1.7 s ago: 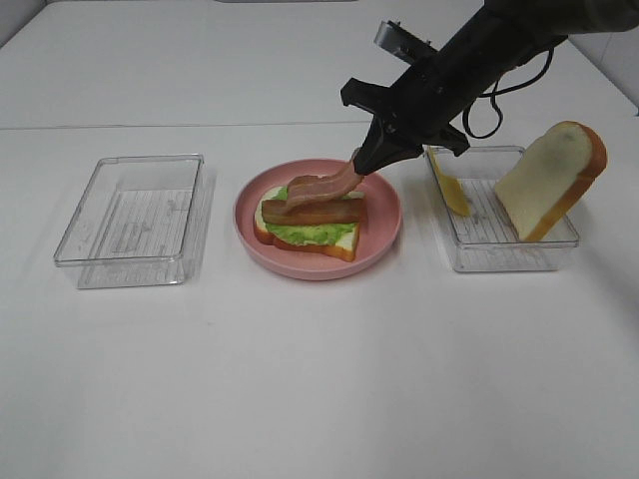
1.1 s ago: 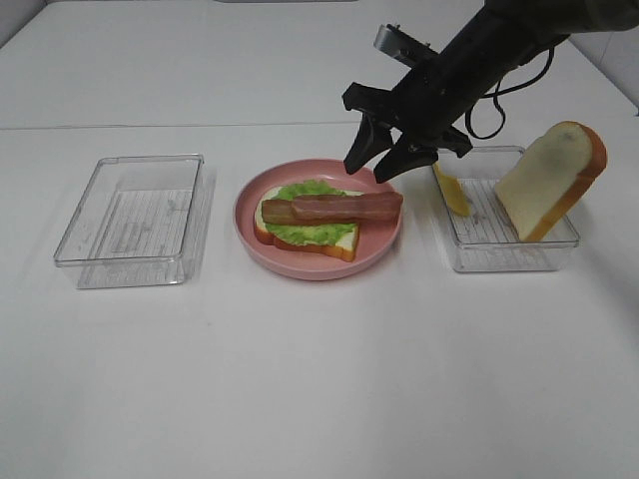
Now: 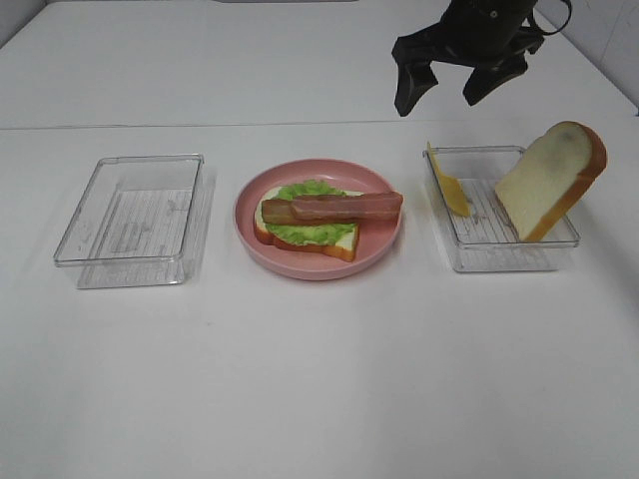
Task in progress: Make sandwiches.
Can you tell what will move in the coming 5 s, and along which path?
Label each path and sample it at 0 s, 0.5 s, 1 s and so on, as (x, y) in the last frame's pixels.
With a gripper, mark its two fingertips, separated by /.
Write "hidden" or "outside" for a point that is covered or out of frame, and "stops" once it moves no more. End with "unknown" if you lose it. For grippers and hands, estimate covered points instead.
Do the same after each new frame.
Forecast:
yellow cheese slice: (449, 188) (449, 188) (449, 188) (449, 188) (444, 170) (446, 121) (373, 88) (306, 134) (277, 167) (285, 188) (304, 196)
black robot gripper: (402, 116)/(470, 105) (401, 169)/(461, 157) (417, 181)/(454, 172) (432, 178)/(443, 174) (438, 165)/(444, 162) (446, 115)/(451, 112) (378, 71)/(384, 75) (310, 110)/(315, 119) (280, 142)/(285, 151) (296, 170)/(301, 178) (313, 174)/(319, 182)

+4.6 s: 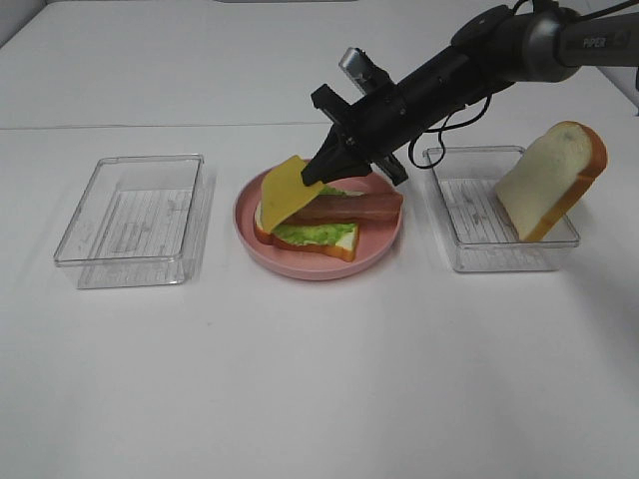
yellow cheese slice: (289, 193) (307, 197) (311, 201) (314, 206) stops
white bread slice: (551, 181) (551, 181) (551, 181) (551, 181) (551, 181) (551, 181) (551, 181) (546, 166) (500, 112) (389, 113) (335, 130)
black robot gripper: (302, 177)/(307, 185) (316, 174)/(322, 181) (363, 135)/(392, 137) (414, 94)/(467, 91) (460, 89)/(523, 89) (503, 114)/(565, 127) (543, 139)/(598, 159) (558, 135)/(580, 140) (518, 78)/(539, 87) (412, 79)/(432, 93) (355, 103)/(375, 118)

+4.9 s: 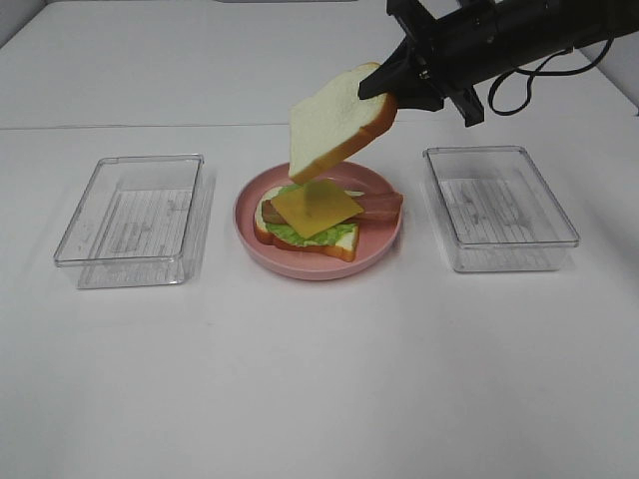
white bread slice: (340, 122) (321, 154) (307, 176) (302, 184) (304, 192) (307, 195) stops
black robot gripper: (359, 94)/(379, 108) (344, 129)/(363, 145) (332, 153)/(350, 170) (325, 161)/(344, 177) (319, 156)/(353, 186) (333, 152)/(379, 192) (403, 160)/(473, 177) (493, 143)/(579, 140) outside outside outside

